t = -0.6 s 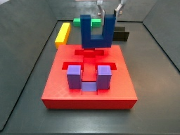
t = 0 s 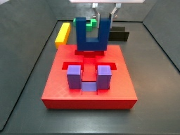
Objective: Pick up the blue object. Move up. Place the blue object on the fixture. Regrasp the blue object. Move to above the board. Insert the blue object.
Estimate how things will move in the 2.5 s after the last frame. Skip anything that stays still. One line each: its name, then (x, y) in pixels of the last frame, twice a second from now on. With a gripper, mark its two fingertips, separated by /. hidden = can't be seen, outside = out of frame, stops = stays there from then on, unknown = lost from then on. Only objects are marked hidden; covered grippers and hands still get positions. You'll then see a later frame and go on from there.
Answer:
blue U-shaped block: (93, 35) (89, 38) (93, 38) (91, 39) (89, 40) (89, 48)
gripper: (110, 26)/(98, 26) (107, 29)/(95, 30) (110, 30)/(98, 30) (109, 32)/(97, 32) (105, 32)/(94, 32) (105, 42)/(94, 42)

